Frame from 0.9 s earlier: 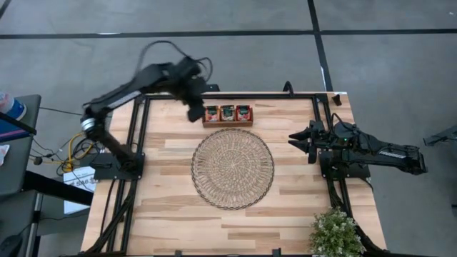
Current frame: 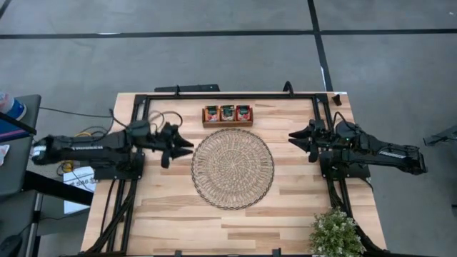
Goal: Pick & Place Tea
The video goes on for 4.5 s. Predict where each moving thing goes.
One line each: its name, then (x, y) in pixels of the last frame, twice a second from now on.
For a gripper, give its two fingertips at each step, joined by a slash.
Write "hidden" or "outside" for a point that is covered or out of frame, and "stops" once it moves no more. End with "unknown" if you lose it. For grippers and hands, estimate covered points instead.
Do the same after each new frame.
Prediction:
robot's left gripper: (194, 143)/(193, 149) (180, 145)/(179, 151) stops
robot's right gripper: (288, 140)/(288, 135) (293, 141)/(293, 136) (294, 144)/(293, 138) (290, 149)/(289, 144) (287, 153)/(286, 147) stops

